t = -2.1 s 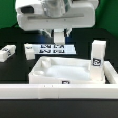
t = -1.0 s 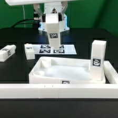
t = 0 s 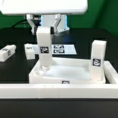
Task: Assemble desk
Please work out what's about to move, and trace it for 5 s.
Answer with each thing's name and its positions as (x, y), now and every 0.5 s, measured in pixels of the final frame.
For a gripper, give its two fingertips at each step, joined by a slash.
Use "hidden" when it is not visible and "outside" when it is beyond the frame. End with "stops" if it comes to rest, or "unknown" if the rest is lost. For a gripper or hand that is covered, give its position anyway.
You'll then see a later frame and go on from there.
white desk leg: (44, 47) (39, 44) (36, 44) (36, 46) (35, 47) (35, 48) (36, 49) (36, 50) (36, 51) (37, 52) (38, 53)
gripper: (38, 34)/(50, 34) (32, 30)/(44, 30) (30, 31)/(42, 31) (30, 32)/(42, 32) (28, 33)/(41, 33) (29, 33)/(41, 34) (29, 34)/(41, 35) (30, 36)/(42, 37) (30, 37)/(42, 37) (32, 37)/(43, 38) (32, 39)/(43, 40)

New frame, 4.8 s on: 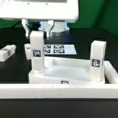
white desk leg: (38, 52) (38, 53) (39, 54) (39, 54) (39, 54) (39, 54) (39, 54) (39, 54) (39, 54) (39, 54) (38, 54)
gripper: (32, 38)/(43, 38) (32, 40)/(44, 41) (34, 41)/(45, 42) (34, 41)/(45, 42) (28, 41)/(52, 42) (26, 39)/(52, 40) (26, 35)/(52, 36) (30, 41)/(54, 40) (29, 43)/(53, 42) (21, 46)/(45, 46) (23, 47)/(47, 47)

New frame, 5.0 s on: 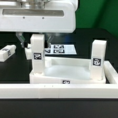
white desk leg: (98, 60) (97, 61) (96, 62) (97, 61) (98, 61) (98, 61) (98, 61) (98, 61) (98, 61) (98, 61) (97, 61)
gripper: (23, 47)/(47, 47) (30, 47)/(41, 48) (33, 47)/(42, 48) (37, 47)/(43, 49) (41, 47)/(45, 50) (41, 46)/(47, 52) (37, 46)/(53, 51) (30, 46)/(52, 49) (27, 47)/(52, 45) (31, 47)/(47, 46) (33, 47)/(45, 46)

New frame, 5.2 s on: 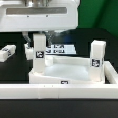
gripper: (33, 47)/(44, 46) (35, 48)/(46, 49) (37, 48)/(46, 50) (35, 47)/(49, 51) (33, 47)/(55, 50) (29, 48)/(53, 48) (30, 50)/(50, 47) (36, 50)/(45, 48) (34, 50)/(44, 48) (34, 49)/(44, 49) (34, 49)/(44, 50)

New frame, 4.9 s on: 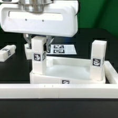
white desk leg: (39, 56) (40, 56) (41, 57) (41, 57) (42, 57) (42, 57) (42, 57) (42, 57) (42, 57) (44, 57) (46, 57)
white desk tabletop: (69, 72) (69, 71) (70, 71) (70, 71) (71, 71) (71, 71) (71, 71) (71, 71) (71, 71) (72, 71) (73, 70)
white desk leg: (98, 61) (99, 60) (100, 59) (100, 59) (101, 58) (101, 58) (101, 58) (101, 58) (101, 58) (102, 58) (104, 57)
gripper: (34, 49)/(44, 50) (36, 49)/(44, 51) (39, 49)/(43, 52) (42, 49)/(42, 52) (41, 47)/(48, 54) (37, 48)/(52, 53) (32, 49)/(54, 52) (29, 50)/(54, 50) (36, 50)/(47, 51) (38, 50)/(48, 51) (40, 50)/(48, 52)

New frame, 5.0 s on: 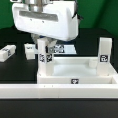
white desk leg: (46, 57) (46, 58) (46, 58) (45, 58) (45, 58) (45, 58) (45, 58) (45, 58) (44, 58) (42, 58) (40, 58)
white desk tabletop: (73, 70) (73, 71) (73, 71) (73, 71) (73, 71) (73, 71) (73, 71) (73, 71) (73, 72) (71, 73) (70, 73)
white desk leg: (104, 57) (104, 57) (104, 58) (104, 58) (104, 58) (104, 58) (104, 58) (105, 58) (104, 59) (102, 61) (101, 61)
gripper: (40, 50)/(48, 52) (42, 50)/(46, 53) (44, 50)/(45, 53) (44, 49)/(44, 53) (40, 48)/(49, 55) (35, 49)/(53, 54) (33, 50)/(57, 52) (37, 51)/(52, 51) (39, 50)/(50, 51) (35, 50)/(45, 51) (36, 42)/(56, 45)

